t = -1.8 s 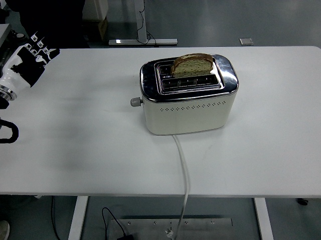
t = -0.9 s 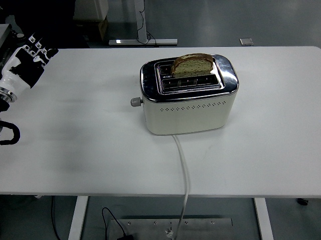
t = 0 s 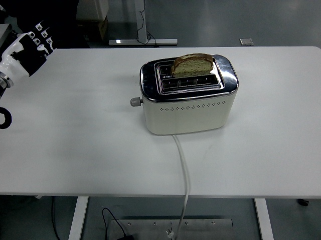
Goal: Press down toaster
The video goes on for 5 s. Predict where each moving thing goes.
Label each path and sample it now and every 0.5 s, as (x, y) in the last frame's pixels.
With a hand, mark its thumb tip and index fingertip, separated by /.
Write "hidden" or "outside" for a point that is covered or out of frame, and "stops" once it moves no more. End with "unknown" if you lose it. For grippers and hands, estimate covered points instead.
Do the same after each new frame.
black and white robot hand: (56, 43)/(56, 32) (86, 58)/(95, 45) (90, 79)/(102, 50) (92, 103)/(113, 65) (84, 117)/(111, 78) (84, 123)/(112, 85) (91, 128)/(121, 92) (92, 128)/(121, 92) (95, 131)/(125, 96) stops

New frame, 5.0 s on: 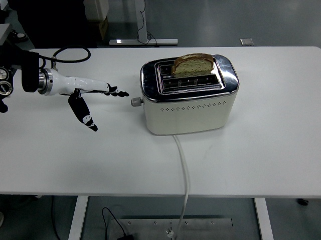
gray toaster lever: (136, 102) (136, 102) (136, 102) (136, 102) (136, 102) (137, 103) (137, 105) (137, 107) (138, 112) (138, 115) (138, 112)
slice of bread: (192, 70) (192, 70) (192, 70) (192, 70) (192, 70) (193, 70) (193, 71) (193, 73) (192, 77) (191, 79) (191, 77)
black and white robot hand: (97, 130)/(125, 95) (101, 133)/(129, 98) (99, 136)/(127, 102) (100, 134)/(127, 100) (103, 133)/(130, 99) (107, 134)/(134, 100) (107, 135)/(134, 102) (110, 136)/(137, 103) (110, 141)/(138, 108) (108, 145)/(136, 112) (92, 144)/(119, 111)

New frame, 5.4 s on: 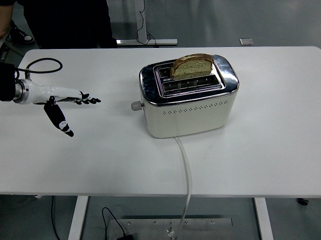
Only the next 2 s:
black and white robot hand: (73, 136)/(97, 103) (96, 83)/(105, 50) (108, 29)/(112, 8) outside (76, 1)/(73, 0)

